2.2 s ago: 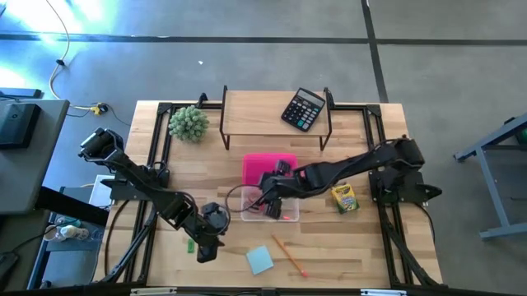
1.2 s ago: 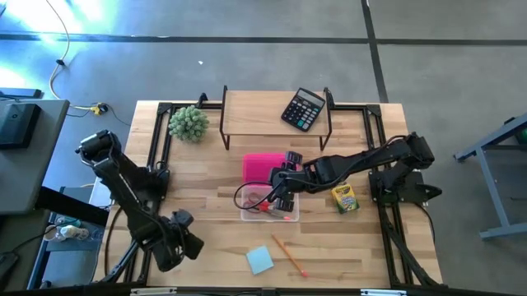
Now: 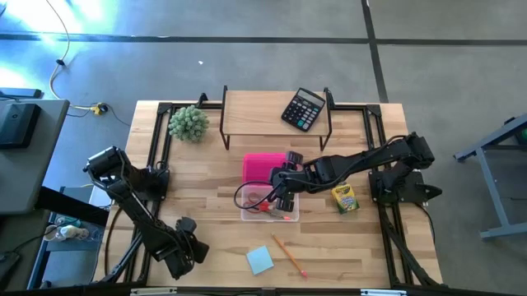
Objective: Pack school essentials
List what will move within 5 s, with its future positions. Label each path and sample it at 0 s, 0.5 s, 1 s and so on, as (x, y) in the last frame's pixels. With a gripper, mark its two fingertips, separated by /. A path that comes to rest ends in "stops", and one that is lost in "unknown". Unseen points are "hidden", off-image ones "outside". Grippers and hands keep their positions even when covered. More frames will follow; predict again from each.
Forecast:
small green eraser: hidden hidden hidden (213, 229) hidden hidden hidden (263, 215) stops
robot's left gripper: (189, 244)/(192, 246) (192, 243)/(194, 245) (199, 241)/(201, 243) (230, 224)/(231, 226) (257, 208)/(258, 210) (259, 206)/(260, 208) (259, 206)/(261, 214) (252, 200)/(253, 209) (235, 204)/(238, 212) (230, 212)/(233, 219) (231, 211)/(234, 219)
robot's right gripper: (274, 187)/(277, 176) (275, 187)/(278, 176) (276, 187)/(279, 176) (278, 183)/(281, 172) (283, 179)/(287, 168) (288, 179)/(291, 168) (293, 190)/(297, 179) (291, 218)/(296, 207) (289, 239)/(294, 228) (286, 253)/(291, 243) (287, 260)/(292, 250)

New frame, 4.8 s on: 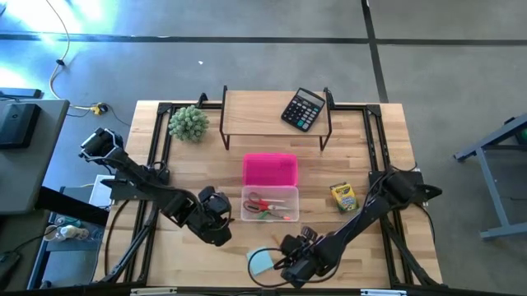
orange pencil: (289, 256) (289, 256) (289, 256) hidden hidden hidden hidden hidden hidden (272, 204) (272, 204)
robot's left gripper: (231, 211)/(234, 219) (231, 211)/(234, 219) (231, 212)/(234, 220) (230, 213)/(233, 221) (228, 218)/(230, 226) (225, 225)/(226, 233) stops
robot's right gripper: (286, 258)/(291, 249) (290, 261)/(295, 252) (295, 255)/(296, 254) (296, 255)/(296, 255) (291, 251)/(291, 251) (278, 222)/(278, 222) (271, 206)/(271, 206) (272, 204)/(272, 202) (270, 203)/(272, 195) (289, 192)/(291, 185) (319, 183)/(324, 177)

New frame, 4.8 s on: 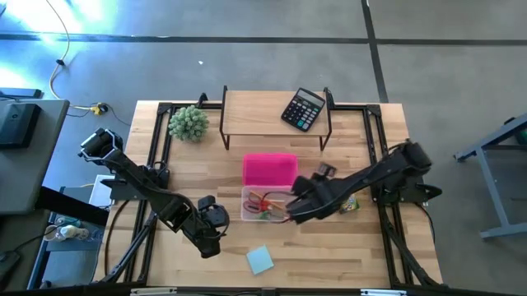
yellow crayon box: (345, 198) (345, 198) (345, 198) (345, 198) (345, 198) (345, 198) (343, 198) (342, 198) (342, 198) (330, 196) (305, 182)
robot's left gripper: (225, 226)/(226, 235) (227, 222)/(228, 230) (229, 220)/(230, 228) (236, 225)/(237, 233) (242, 229)/(243, 237) stops
robot's right gripper: (307, 187)/(311, 180) (333, 175)/(339, 170) (344, 173)/(351, 169) (346, 191)/(352, 188) (346, 200)/(352, 198) (343, 202)/(356, 196) (336, 202)/(355, 196) (337, 204)/(353, 199) (339, 204)/(351, 200) (327, 206)/(338, 200) (301, 192)/(309, 183)

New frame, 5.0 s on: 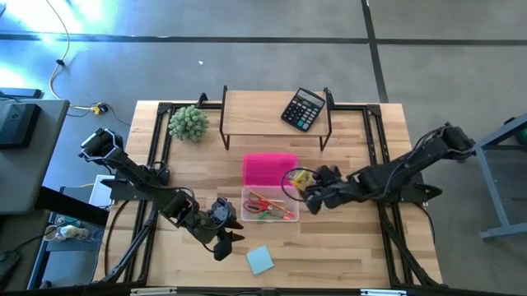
yellow crayon box: (305, 182) (284, 184) (281, 192) (278, 199) (278, 199) (278, 199) (278, 200) (278, 203) (280, 204) stops
robot's right gripper: (301, 192)/(309, 183) (283, 197)/(287, 184) (282, 210)/(284, 197) (283, 210)/(285, 196) (283, 211)/(284, 194) (283, 211)/(284, 194) (283, 211)/(284, 193) (284, 213)/(284, 194) (280, 213)/(282, 192) (275, 231)/(277, 208) (285, 234)/(290, 211)

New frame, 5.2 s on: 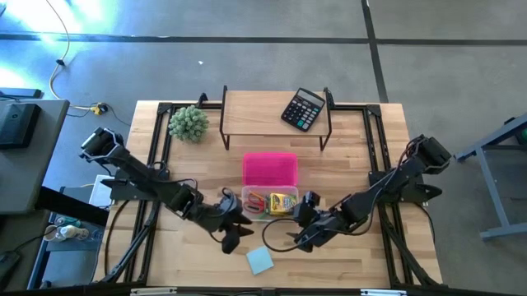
robot's left gripper: (252, 224)/(254, 232) (259, 225)/(258, 235) (260, 218)/(259, 234) (267, 214)/(261, 233) (270, 215)/(264, 234) (267, 221)/(260, 240) (267, 220)/(258, 244) (266, 228)/(254, 250) (265, 240)/(250, 257) (267, 251)/(250, 267) (268, 252)/(252, 267)
robot's right gripper: (287, 233)/(292, 210) (291, 231)/(296, 208) (292, 228)/(297, 206) (291, 217)/(300, 196) (288, 210)/(299, 191) (288, 210)/(299, 191) (288, 210)/(299, 191) (289, 213)/(299, 193) stops

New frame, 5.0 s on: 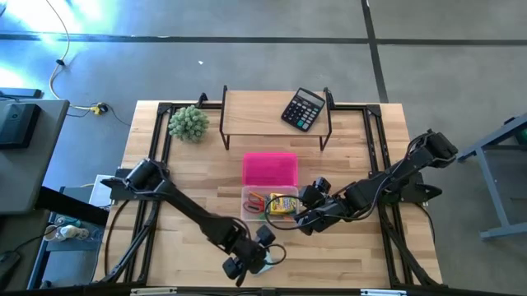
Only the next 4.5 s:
robot's left gripper: (268, 252)/(252, 267) (266, 253)/(251, 268) (262, 262)/(247, 277) (266, 254)/(252, 269) (269, 249)/(255, 265) (273, 250)/(260, 267) (273, 249)/(261, 267) (275, 242)/(264, 260) (273, 250)/(261, 268) (268, 256)/(255, 273)

